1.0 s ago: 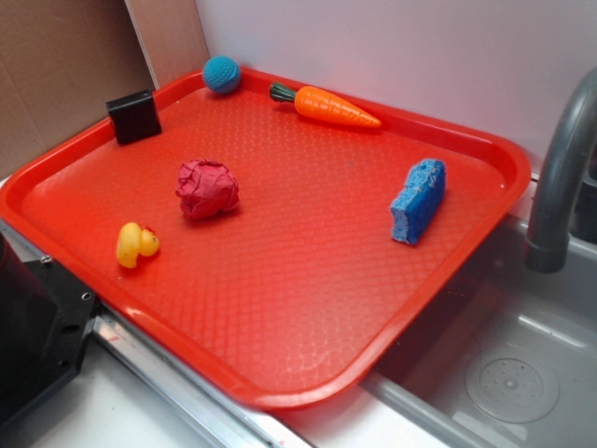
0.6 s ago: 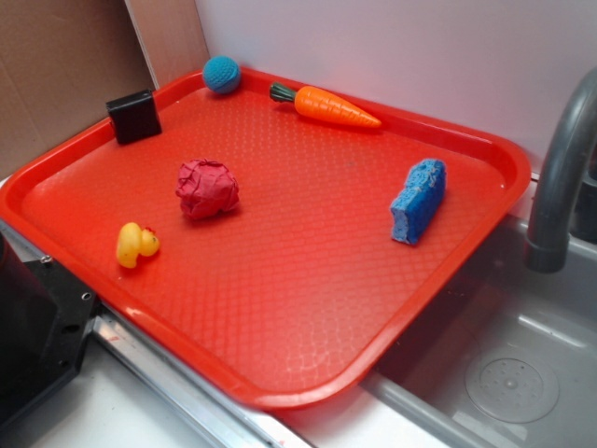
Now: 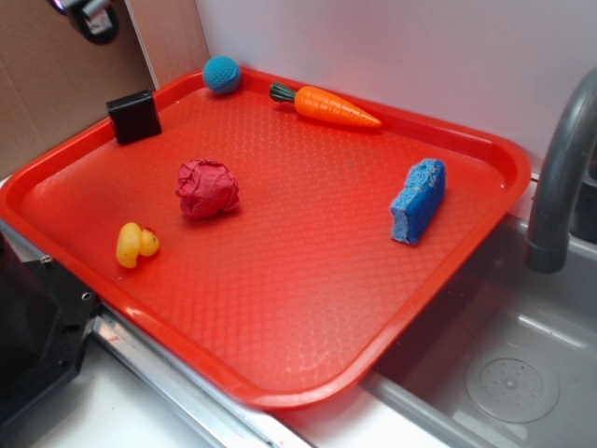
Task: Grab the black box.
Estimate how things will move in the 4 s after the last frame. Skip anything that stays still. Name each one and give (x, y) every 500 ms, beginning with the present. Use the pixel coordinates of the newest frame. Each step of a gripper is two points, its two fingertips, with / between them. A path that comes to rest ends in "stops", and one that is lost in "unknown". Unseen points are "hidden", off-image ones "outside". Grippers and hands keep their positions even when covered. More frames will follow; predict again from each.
black box: (133, 117) (133, 117) (133, 117) (133, 117) (133, 117) (133, 118) (132, 122) (121, 132) (121, 49)
robot's right gripper: (88, 11)/(116, 33) (126, 57)/(156, 77) (136, 51)/(166, 74) (137, 71)/(166, 97) (127, 78)/(156, 104) (123, 109)/(152, 134) (122, 123)/(148, 140) (114, 134)/(140, 151) (108, 46)/(144, 61)

